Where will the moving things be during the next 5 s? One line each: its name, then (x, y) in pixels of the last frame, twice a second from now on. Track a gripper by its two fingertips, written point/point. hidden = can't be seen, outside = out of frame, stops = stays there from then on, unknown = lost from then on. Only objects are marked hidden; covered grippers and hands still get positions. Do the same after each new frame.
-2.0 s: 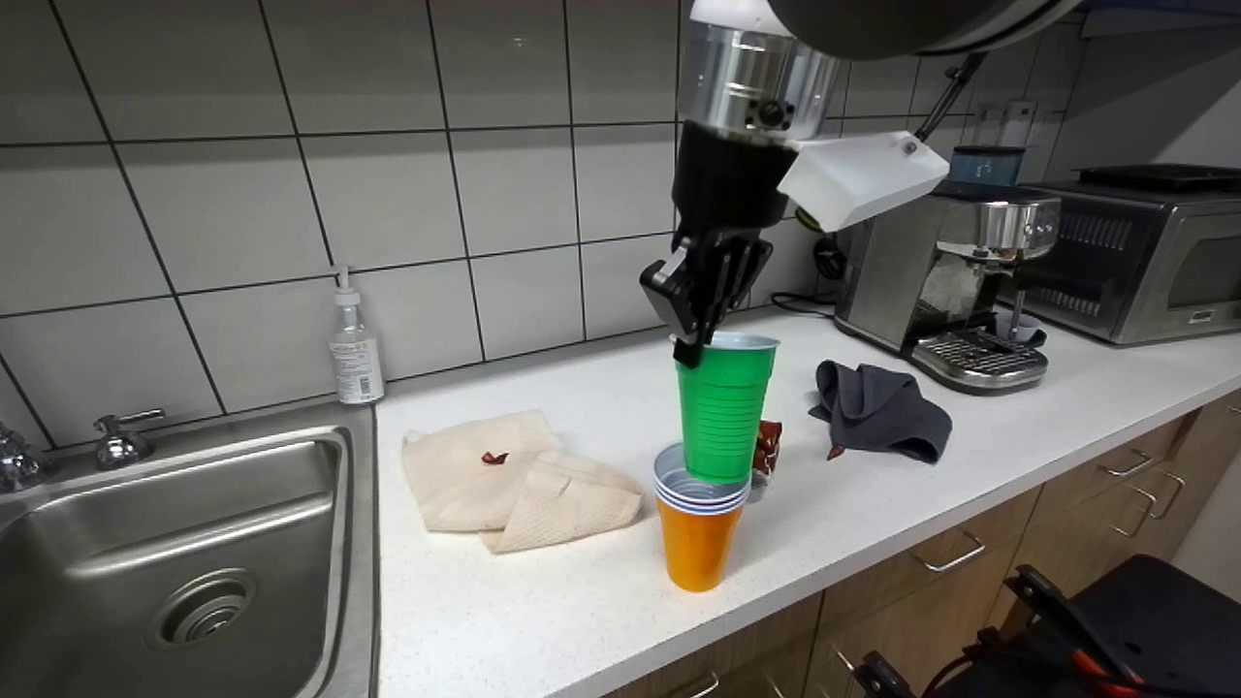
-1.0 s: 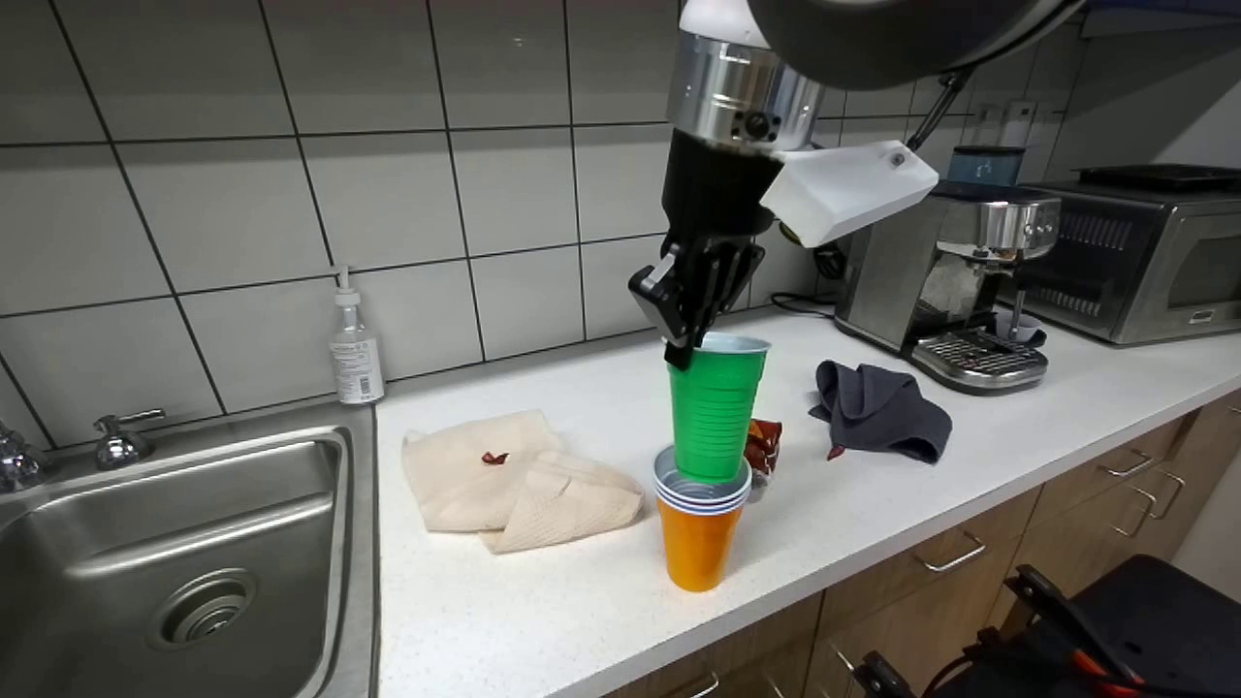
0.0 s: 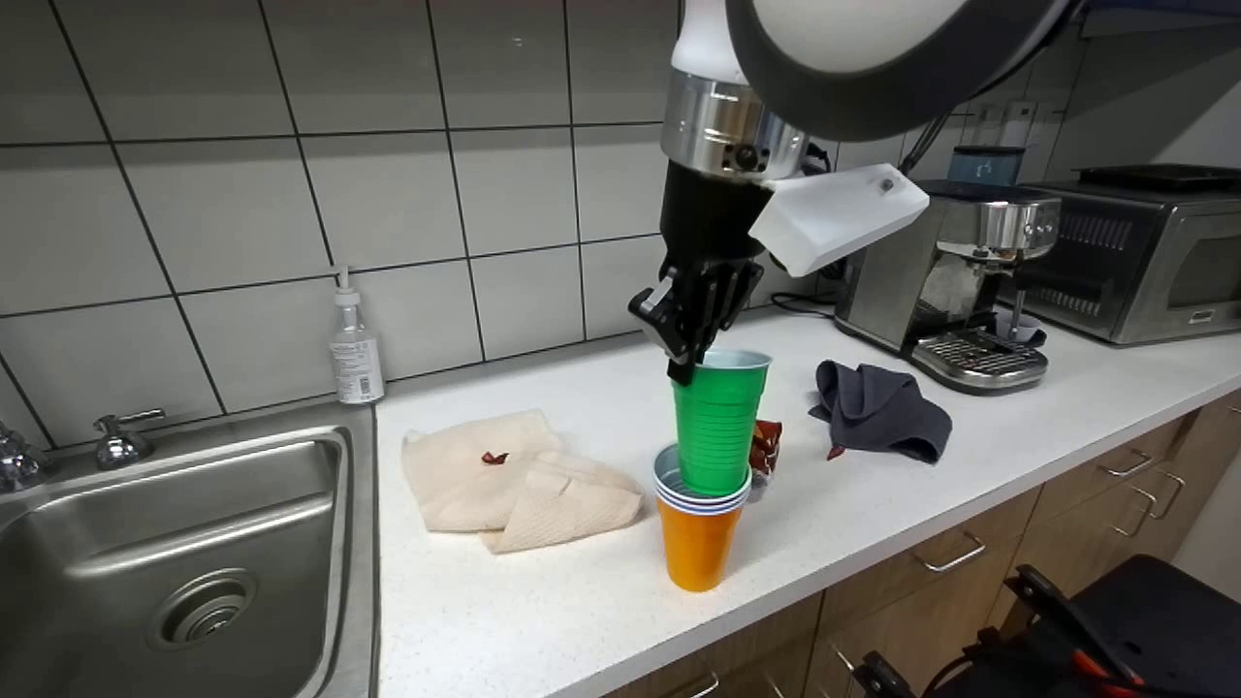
green plastic cup: (716, 421) (710, 428) (706, 434) (704, 445) (708, 456) (714, 462) (714, 470) (710, 477) (707, 483) (708, 499) (704, 508)
gripper: (684, 373)/(680, 376) (676, 382)/(672, 385) (671, 394)/(667, 397) (666, 410)/(662, 413) (670, 426)/(666, 429) (678, 428)/(674, 432) (675, 436)/(671, 440) (668, 446)/(664, 449) (664, 446)/(660, 449) (677, 435)/(647, 461) (694, 415)/(630, 470)

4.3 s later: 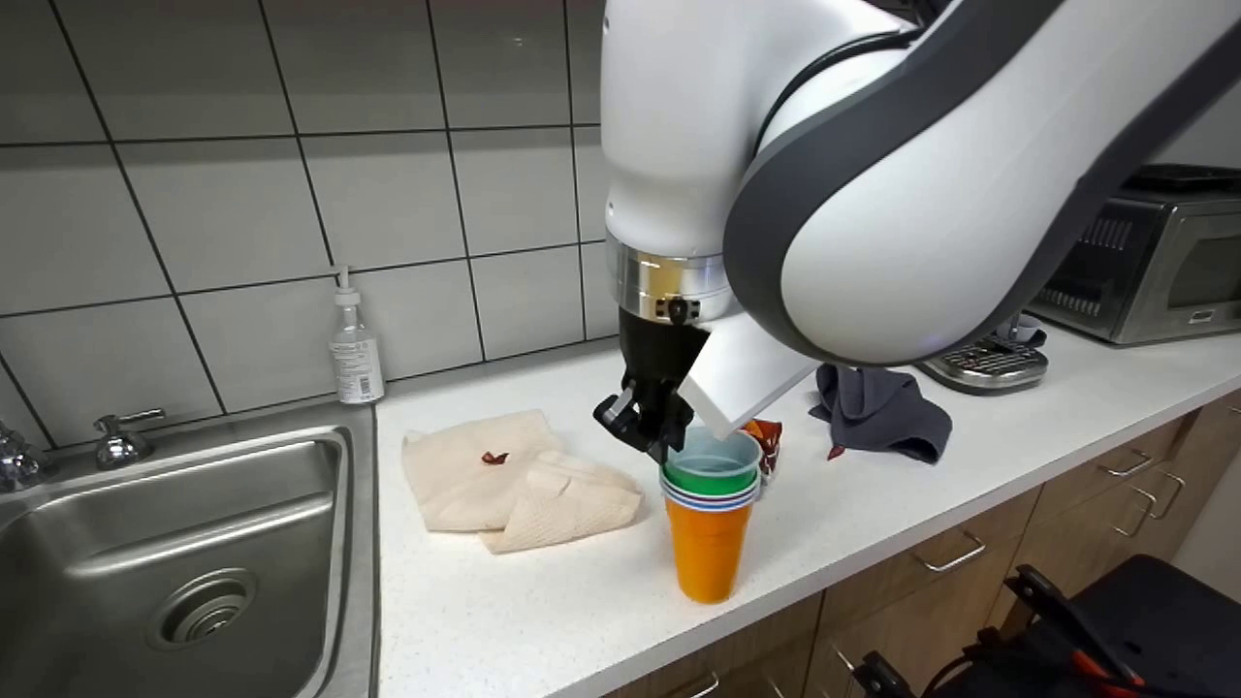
gripper: (668, 443)/(656, 454) (687, 424)/(637, 467) (694, 414)/(629, 471) (696, 418)/(628, 471) (704, 424)/(626, 462) (715, 402)/(634, 429) (717, 371)/(635, 392) (719, 345)/(636, 363) (733, 343)/(650, 358) (762, 336)/(682, 355) (795, 336)/(716, 357)

